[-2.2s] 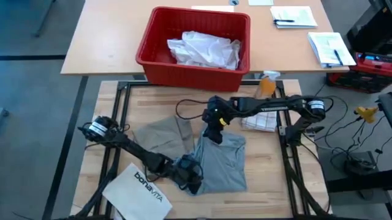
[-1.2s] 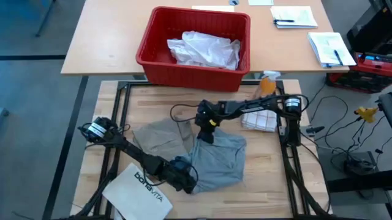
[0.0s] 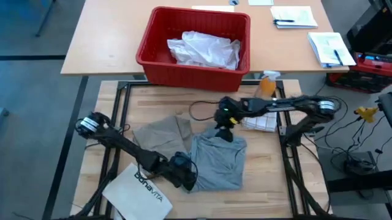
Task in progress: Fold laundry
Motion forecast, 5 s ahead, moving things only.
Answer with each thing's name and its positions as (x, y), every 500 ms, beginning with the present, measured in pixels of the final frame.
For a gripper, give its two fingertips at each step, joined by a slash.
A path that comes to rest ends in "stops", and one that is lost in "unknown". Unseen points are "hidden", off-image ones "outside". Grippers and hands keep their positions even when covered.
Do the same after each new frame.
left gripper: (195, 175)/(184, 185) (195, 177)/(185, 186) (195, 180)/(188, 186) (193, 184)/(189, 187) (192, 181)/(183, 185) (190, 174)/(174, 180) (200, 135)/(185, 139) (205, 129)/(194, 131) (207, 133)/(197, 135) (207, 136)/(198, 137) (206, 138)/(198, 140)
right gripper: (214, 128)/(215, 136) (223, 146)/(226, 153) (226, 164)/(230, 171) (234, 177)/(237, 185) (238, 181)/(243, 188) (241, 181)/(246, 185) (240, 157)/(244, 164) (237, 142)/(240, 147) (232, 142)/(236, 145) (226, 148)/(230, 150) (220, 153)/(224, 155)

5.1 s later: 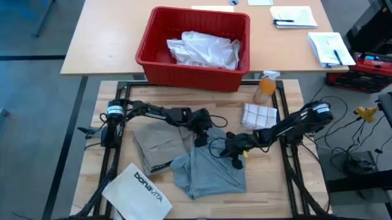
left gripper: (206, 139)/(198, 140) (205, 132)/(197, 133) (204, 126)/(194, 128) (203, 136)/(194, 138) (201, 141)/(197, 142) (199, 139)/(196, 139) (198, 136)/(196, 136) (200, 135)/(196, 134) (203, 134)/(196, 133) (206, 133)/(196, 132) (208, 133)/(196, 130)
right gripper: (219, 154)/(222, 156) (219, 154)/(222, 156) (219, 155)/(221, 156) (219, 155)/(221, 156) (219, 155)/(221, 156) (219, 154)/(221, 156) (219, 154)/(221, 155) (219, 149)/(221, 152) (220, 144)/(222, 149) (222, 138)/(222, 145) (217, 136)/(220, 139)

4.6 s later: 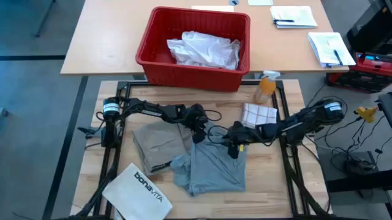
left gripper: (206, 133)/(196, 131) (209, 133)/(196, 130) (217, 136)/(197, 128) (217, 140)/(197, 132) (216, 145)/(196, 135) (214, 142)/(199, 135) (212, 141)/(206, 138) (212, 139)/(209, 138) (209, 134)/(206, 134) (205, 128)/(197, 126) (203, 123)/(194, 122)
right gripper: (222, 137)/(222, 144) (216, 136)/(219, 137) (217, 145)/(221, 147) (217, 146)/(220, 147) (216, 147)/(219, 147) (219, 142)/(221, 144) (228, 139)/(228, 148) (231, 140)/(233, 146) (230, 132)/(235, 135) (231, 121)/(238, 125) (235, 126)/(236, 130)

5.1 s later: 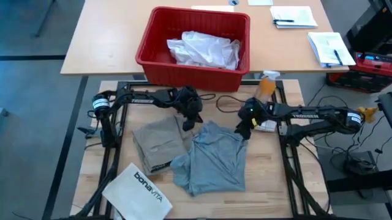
left gripper: (203, 122)/(194, 122) (207, 127)/(198, 126) (223, 146)/(216, 144) (230, 155)/(227, 154) (226, 156)/(223, 155) (226, 156)/(223, 155) (226, 146)/(222, 145) (224, 117)/(218, 120) (224, 112)/(219, 114) stops
right gripper: (236, 127)/(235, 132) (240, 133)/(237, 138) (238, 134)/(236, 137) (238, 134)/(237, 136) (235, 131)/(236, 133) (232, 122)/(234, 124) (230, 114)/(232, 117) (229, 114)/(231, 119) (234, 122)/(230, 129) (241, 136)/(238, 143) (247, 151)/(245, 157)

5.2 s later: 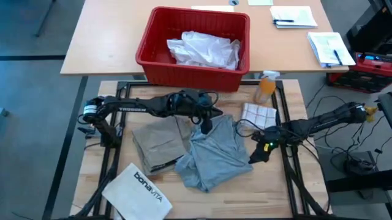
right gripper: (250, 157)/(248, 163) (248, 156)/(246, 161) (248, 157)/(246, 164) (243, 154)/(240, 160) (239, 150)/(236, 155) (240, 148)/(236, 154) (242, 150)/(238, 156) (248, 161)/(243, 169) (244, 164)/(241, 172) (243, 163)/(239, 170) (242, 163)/(237, 169)

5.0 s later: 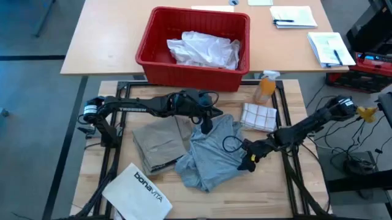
left gripper: (224, 112)/(219, 114) (224, 112)/(219, 114) (224, 112)/(219, 114) (224, 111)/(219, 114) (225, 110)/(220, 113) (226, 110)/(221, 113) (227, 116)/(223, 118) (221, 143)/(216, 146) (213, 170)/(209, 174) (209, 185)/(205, 191) (206, 183)/(202, 190)
right gripper: (242, 163)/(237, 169) (240, 163)/(236, 169) (239, 168)/(235, 172) (237, 170)/(234, 172) (235, 169)/(233, 171) (234, 168)/(233, 170) (234, 169)/(232, 172) stops

